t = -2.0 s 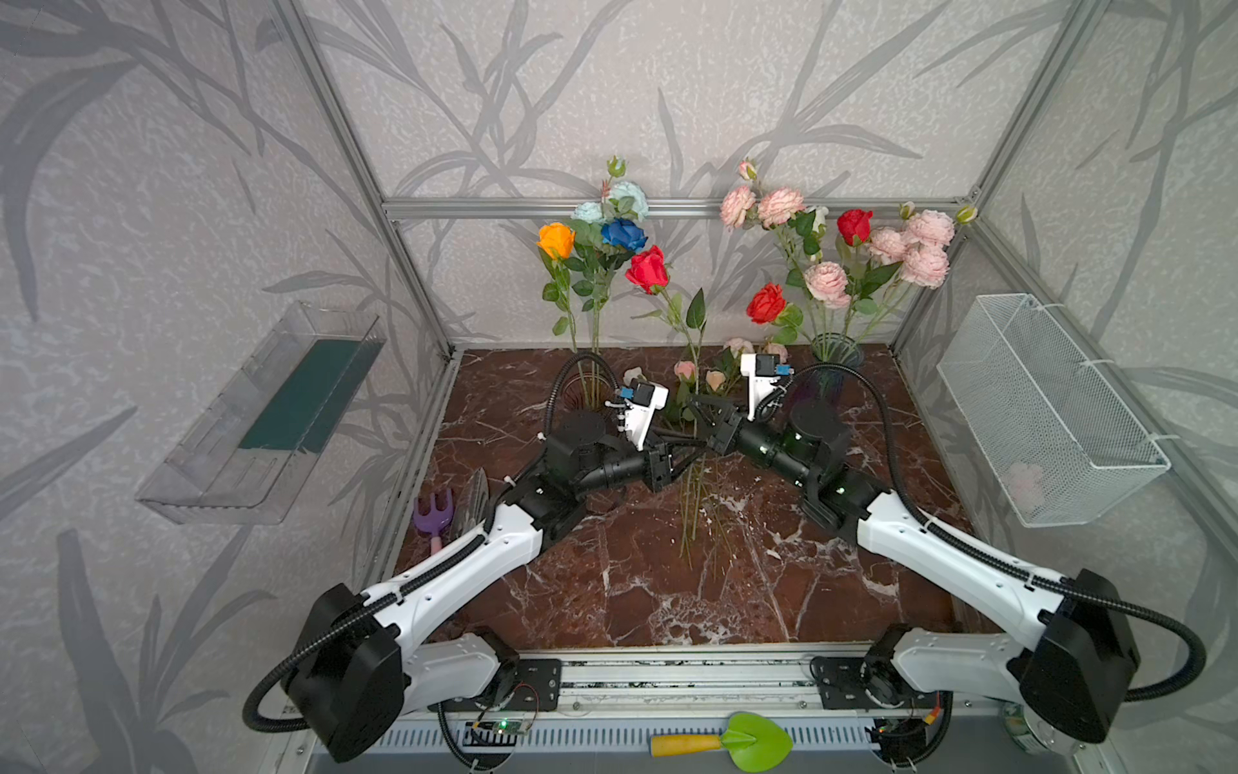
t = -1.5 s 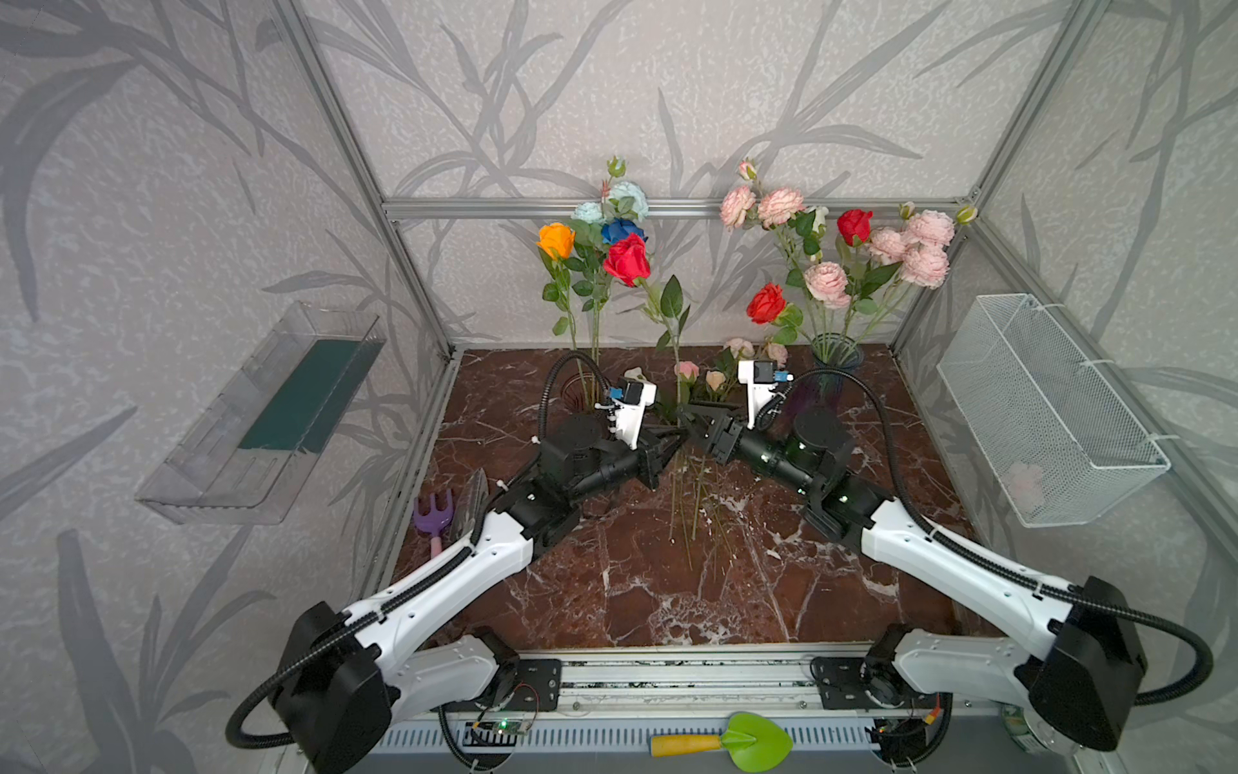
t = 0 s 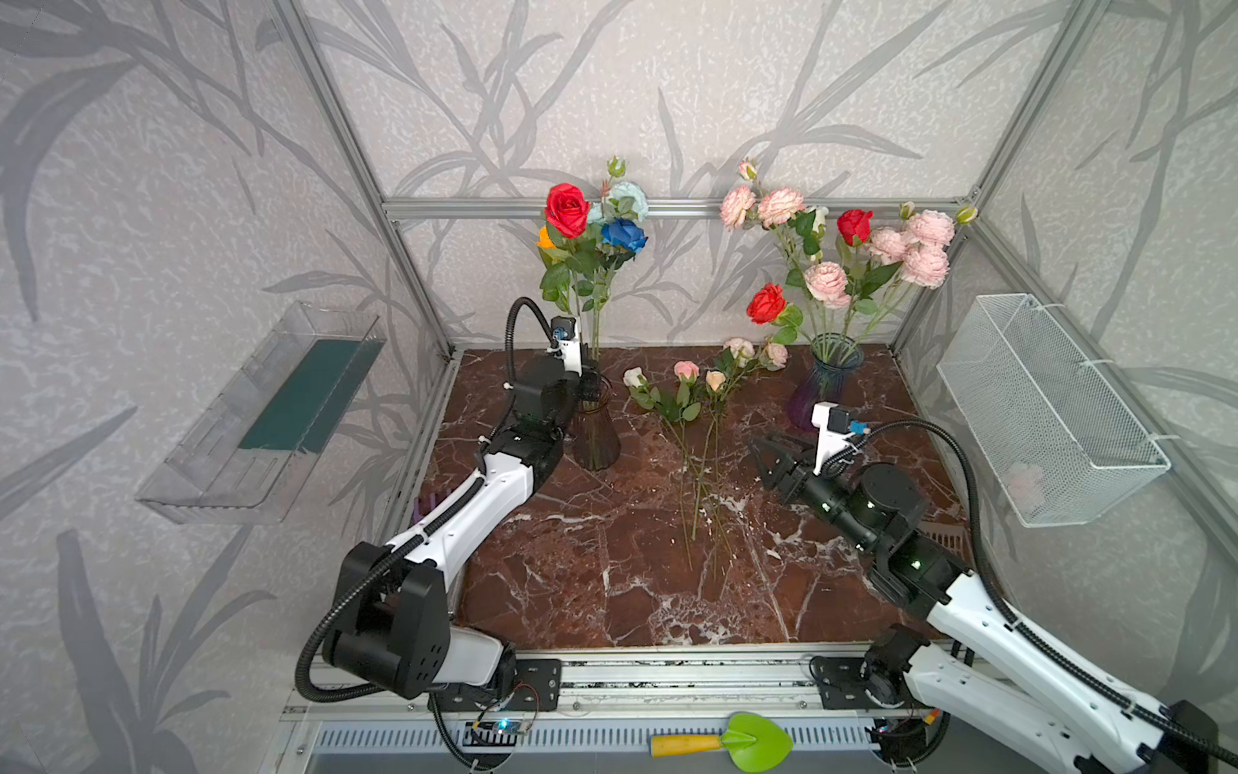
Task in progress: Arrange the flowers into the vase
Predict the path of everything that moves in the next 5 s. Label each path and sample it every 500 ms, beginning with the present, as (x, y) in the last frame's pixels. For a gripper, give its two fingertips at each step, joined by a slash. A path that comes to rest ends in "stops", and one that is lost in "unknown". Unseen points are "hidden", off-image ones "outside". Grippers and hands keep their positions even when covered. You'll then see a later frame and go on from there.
red rose: (575, 290) (615, 350) (626, 337) stops
white rose: (671, 437) (671, 437) (671, 437) (671, 437) (671, 437) (671, 437) (674, 431) (681, 414) (720, 368) (673, 354) (655, 359)
left gripper: (586, 373)/(592, 375) (572, 382)/(587, 386) (552, 376)/(571, 380) (562, 379)/(579, 384) (583, 381)/(595, 395) (584, 381)/(596, 395) (586, 381)/(597, 395) (590, 379)/(600, 395) (632, 385)/(646, 399) (685, 410)/(694, 422) (675, 410)/(678, 419)
right gripper: (747, 445)/(766, 433) (737, 441)/(757, 430) (725, 436)/(744, 427) (697, 445)/(713, 437) (681, 466)/(694, 458) (686, 470)/(696, 464) (693, 467)/(699, 463) (704, 459)/(710, 455) (727, 432)/(733, 428) (691, 443)/(696, 439) (671, 453)/(685, 442)

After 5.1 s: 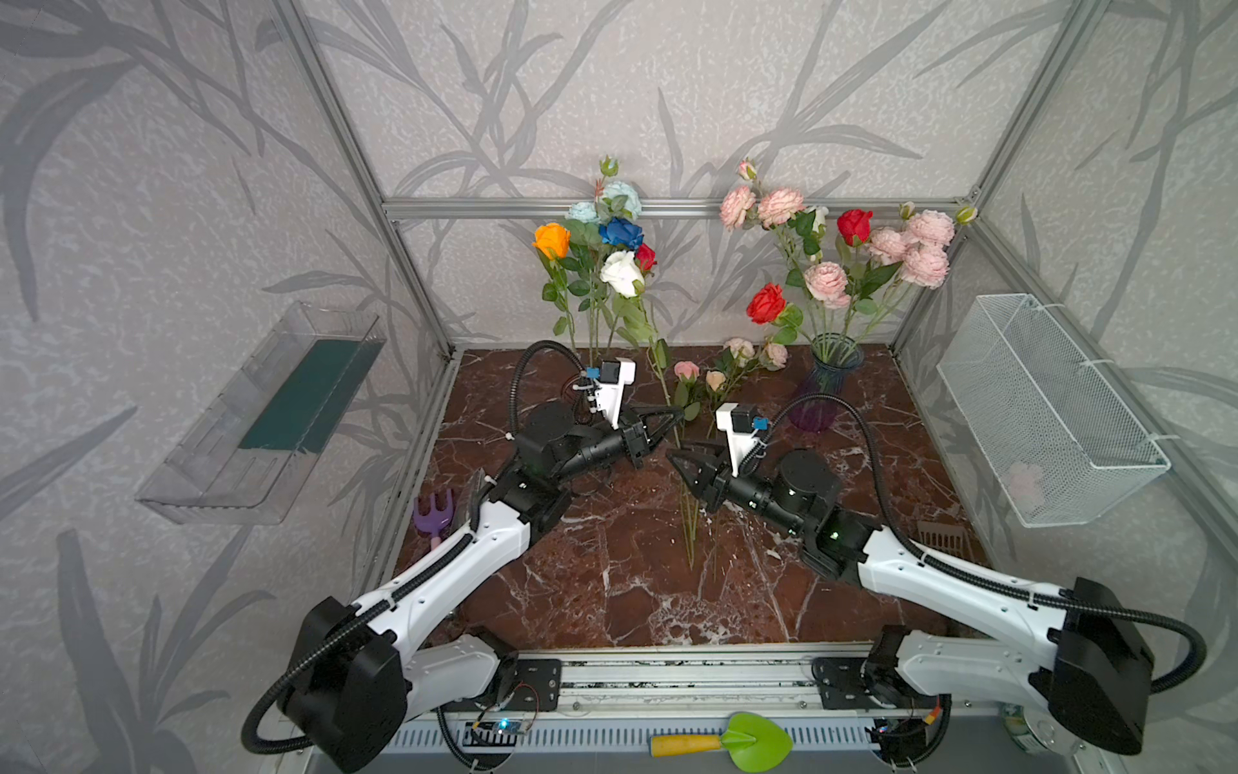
white rose: (652, 360) (593, 281) (544, 221) (566, 278) (586, 333) (587, 364) (612, 383) (632, 385) (642, 377) stops
left gripper: (673, 410)/(675, 418) (616, 353)/(621, 359) (568, 308)/(576, 312) (579, 339)/(585, 343) (584, 373)/(590, 375) (582, 384)/(590, 386) (577, 392)/(589, 396) (569, 399)/(586, 403) (550, 390)/(568, 393) (537, 375)/(552, 377) (551, 381)/(566, 385)
right gripper: (667, 455)/(683, 443) (691, 457)/(711, 443) (713, 458)/(736, 443) (721, 455)/(745, 439) (720, 455)/(743, 439) (721, 455)/(743, 440) (720, 456)/(743, 442) (720, 454)/(743, 441) (720, 455)/(739, 445) (713, 463)/(728, 457) (711, 465)/(725, 463)

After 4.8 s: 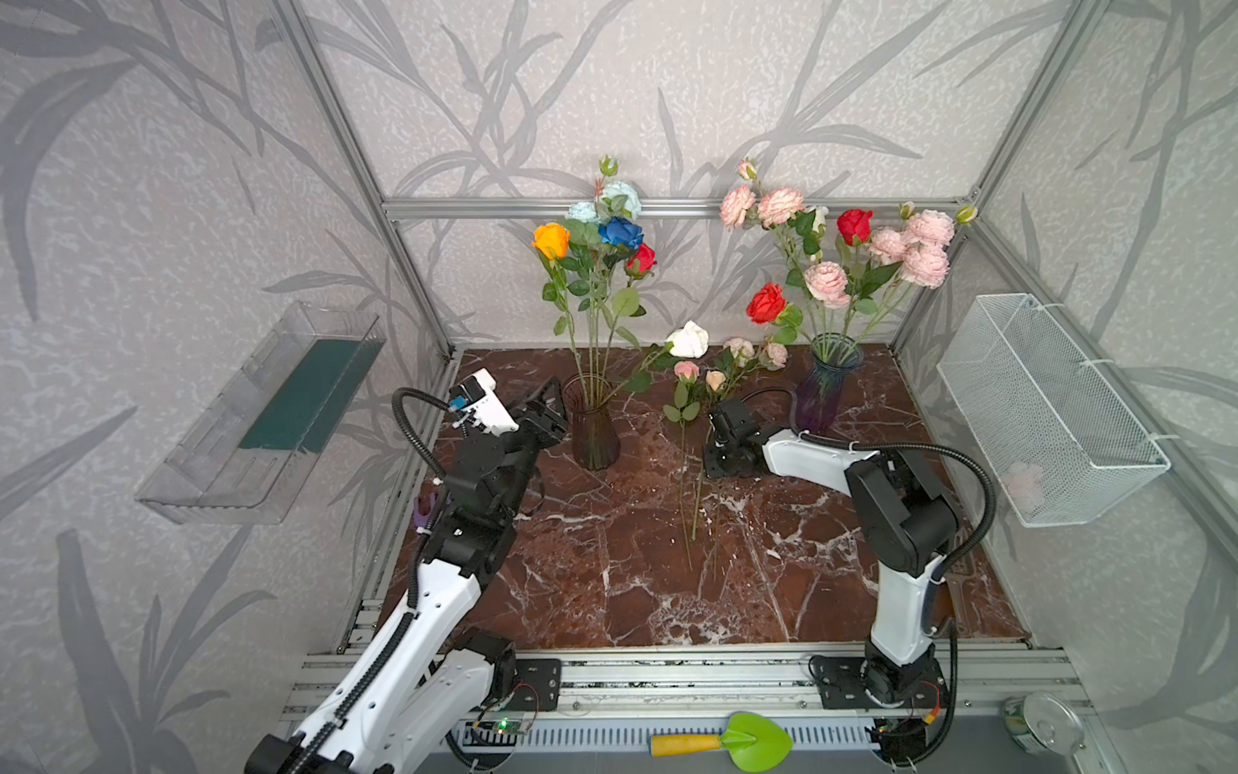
peach rose: (716, 453) (723, 440) (731, 428) (751, 390) (708, 389) (661, 392) (646, 388) (580, 293) (561, 242) (569, 281) (588, 335)
left gripper: (547, 381)/(563, 383) (557, 380)/(572, 389) (567, 379)/(580, 395) (602, 380)/(617, 395) (654, 401)/(663, 418) (670, 422)/(673, 432) (662, 426)/(664, 432) (600, 359)/(605, 364) (567, 302)/(575, 306) (576, 329)/(582, 333) (584, 358)/(592, 360)
right gripper: (706, 466)/(722, 464) (719, 463)/(729, 461) (731, 461)/(737, 457) (742, 436)/(748, 432) (708, 447)/(713, 443) (670, 457)/(676, 453) (659, 465)/(676, 447) (687, 463)/(710, 441) (718, 464)/(741, 441) (731, 459)/(756, 439) (731, 457)/(756, 439)

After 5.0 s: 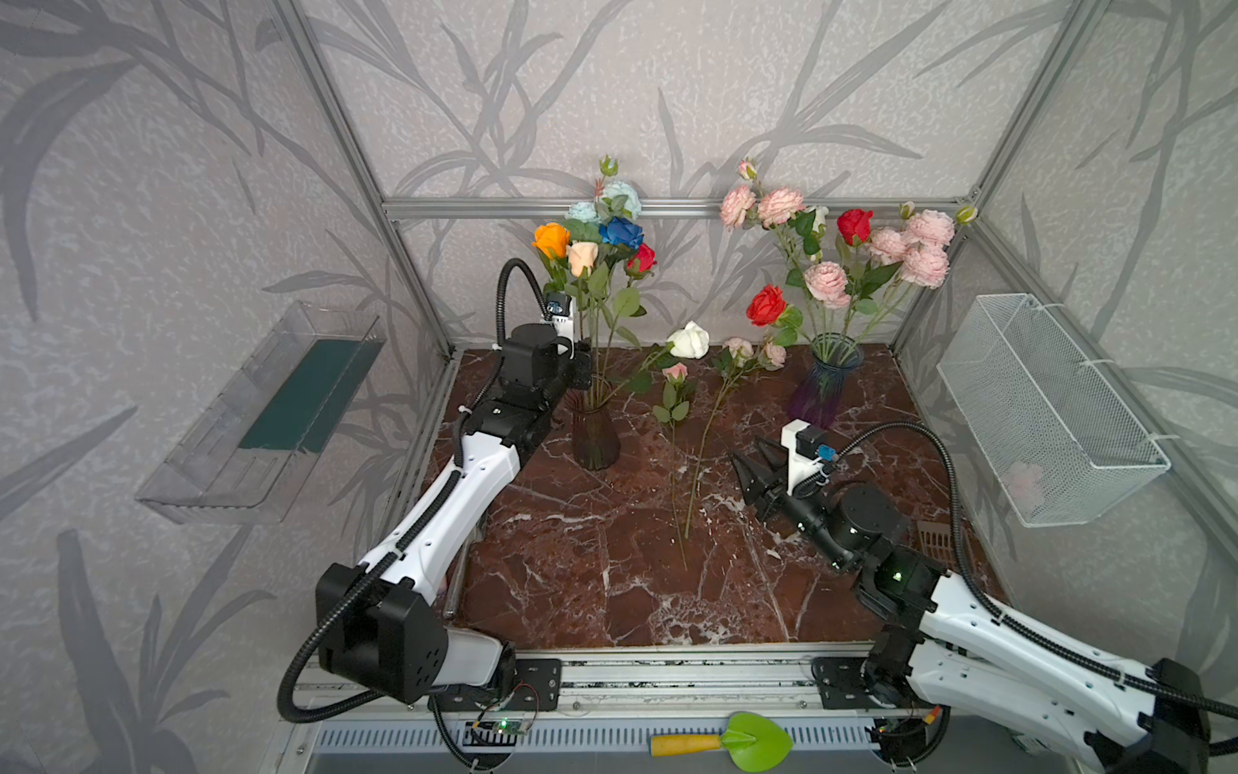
pink rose: (675, 443) (675, 443) (675, 443) (675, 443) (675, 443) (666, 443) (671, 414) (699, 360) (731, 317) (723, 302) (632, 333)
left gripper: (584, 358)/(592, 360) (553, 370)/(575, 373) (526, 402)/(538, 397) (518, 399)/(530, 395) (518, 399)/(530, 395) (518, 399)/(530, 395) (523, 399)/(535, 393) (538, 394)/(551, 388) (557, 387)/(572, 387) (607, 382)/(620, 395) (652, 402)/(660, 418)
right gripper: (731, 457)/(756, 439) (725, 455)/(749, 439) (691, 461)/(708, 453) (674, 490)/(690, 483) (670, 502)/(684, 497) (672, 503)/(680, 501) (682, 485)/(688, 481) (709, 450)/(715, 447) (739, 425)/(745, 421) (725, 431)/(730, 427) (671, 461)/(677, 457)

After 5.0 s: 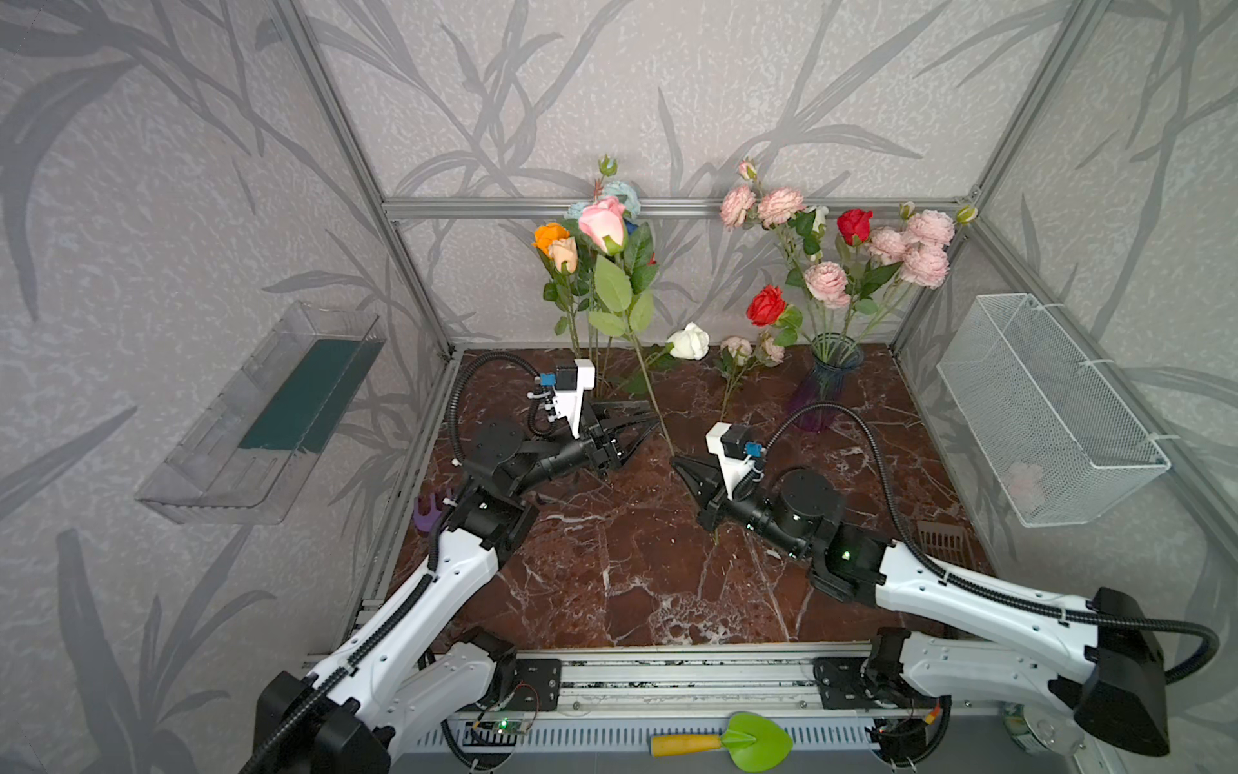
pink rose: (632, 333) (621, 340) (576, 305) (553, 252) (562, 250) (579, 288) (604, 335) stops
left gripper: (652, 402)/(660, 418) (651, 408)/(654, 417) (612, 374)/(615, 380) (576, 341)/(582, 346) (574, 341)/(582, 345) (579, 363)/(587, 365) (573, 375)/(586, 375) (544, 373)/(563, 370) (539, 383)/(554, 379) stops
right gripper: (671, 461)/(677, 457) (657, 469)/(669, 459) (679, 467)/(700, 452) (708, 468)/(734, 448) (734, 466)/(759, 448) (737, 469)/(762, 450) (737, 464)/(760, 448) (735, 461)/(754, 451) (718, 461)/(735, 454) (705, 463)/(720, 459) (712, 473)/(721, 469)

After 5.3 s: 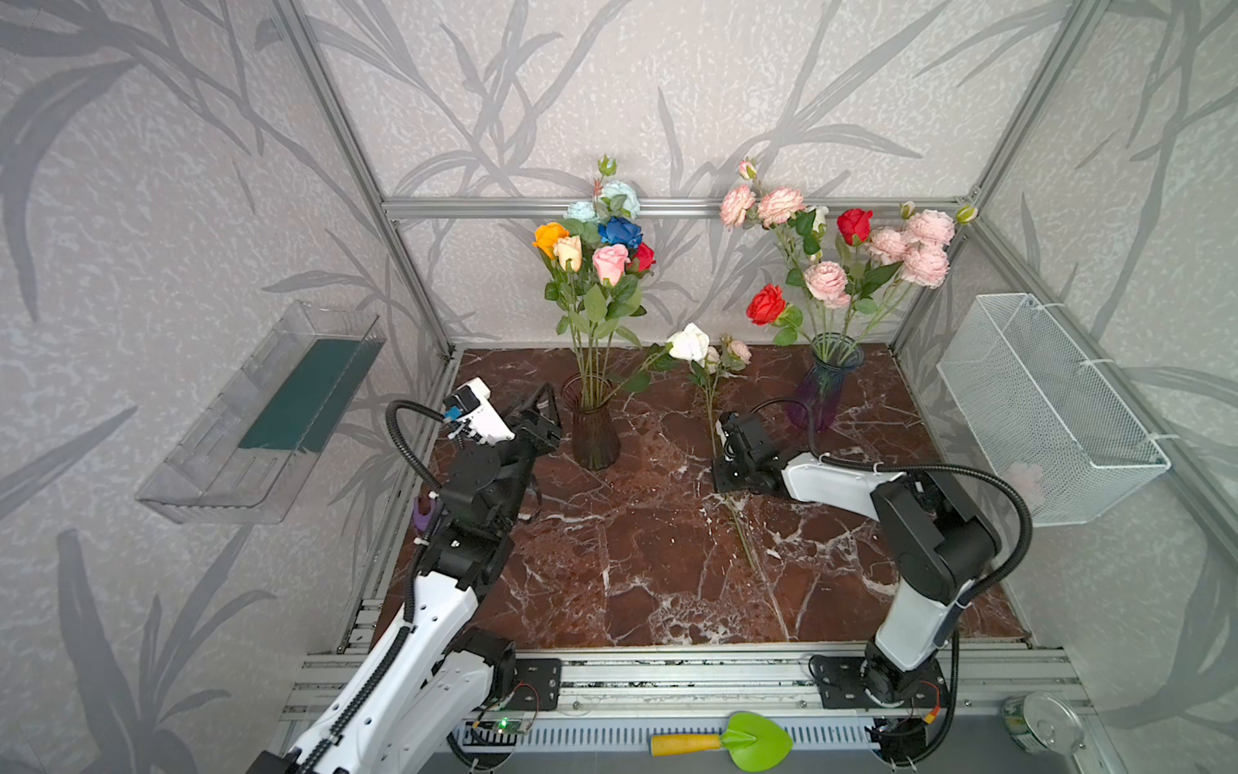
pale pink peony stem: (718, 416) (710, 370) (708, 327) (707, 286) (718, 240) (663, 262) (617, 285) (574, 290) (491, 207) (535, 165) (569, 209)
left gripper: (540, 389)/(553, 387) (542, 389)/(555, 387) (550, 387)/(564, 387) (566, 385)/(581, 388) (617, 381)/(632, 395) (630, 392)/(645, 417) (634, 397)/(644, 414) (626, 394)/(630, 402) (555, 336)/(561, 344) (554, 323)/(562, 327) (575, 337)/(582, 341)
right gripper: (716, 478)/(722, 474) (723, 461)/(729, 457) (724, 440)/(730, 436) (723, 422)/(728, 418) (716, 422)/(722, 418) (687, 442)/(692, 438) (664, 456)/(670, 451) (657, 467)/(667, 459) (706, 471)/(731, 448) (730, 475)/(756, 452) (750, 482)/(776, 461)

